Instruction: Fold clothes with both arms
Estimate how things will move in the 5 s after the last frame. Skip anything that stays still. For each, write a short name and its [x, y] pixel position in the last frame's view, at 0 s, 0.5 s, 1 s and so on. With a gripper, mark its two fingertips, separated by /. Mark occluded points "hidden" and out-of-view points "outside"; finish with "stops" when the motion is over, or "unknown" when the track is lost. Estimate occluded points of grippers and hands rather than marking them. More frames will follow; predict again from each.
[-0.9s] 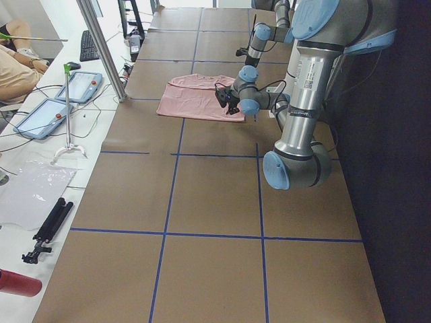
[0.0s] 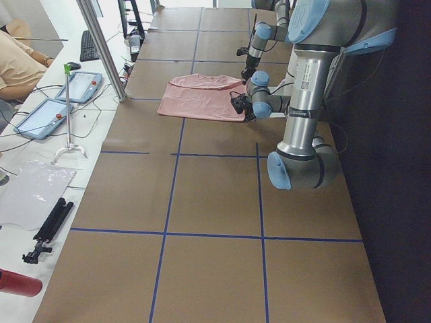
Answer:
pink shirt: [203, 98] [203, 98] [204, 98] [209, 97] [214, 95] [209, 97] [206, 97] [204, 97] stops
robot's left gripper: [245, 121]/[240, 114] [245, 123]/[242, 117] [243, 119]/[243, 119] [250, 99]/[250, 99] [250, 87]/[250, 87] [220, 92]/[220, 92] [198, 98]/[198, 98] [190, 103]/[189, 102] [179, 114]/[178, 110] [177, 115]/[175, 106] [165, 150]/[171, 137]
robot's right gripper: [244, 85]/[244, 85] [244, 85]/[244, 85] [244, 85]/[244, 85] [250, 80]/[250, 80] [242, 69]/[242, 69] [212, 73]/[213, 73] [198, 78]/[198, 78] [194, 78]/[194, 78] [181, 81]/[185, 79] [178, 69]/[187, 65] [180, 39]/[187, 36]

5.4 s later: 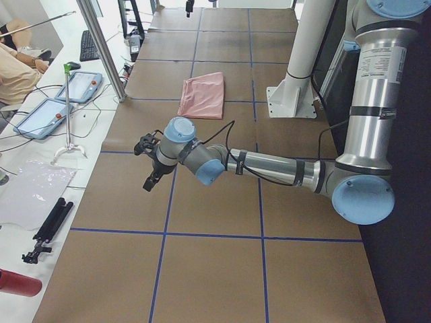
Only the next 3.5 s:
robot's left gripper: [149, 188]/[162, 172] [155, 206]/[171, 188] [189, 226]/[199, 203] [205, 230]/[213, 208] [204, 229]/[212, 207] [202, 227]/[210, 205] [197, 221]/[207, 200] [195, 220]/[204, 198]
robot's right gripper: [188, 19]/[191, 15] outside outside [209, 7]/[209, 2] [211, 11]/[210, 6] [211, 12]/[211, 8] stops

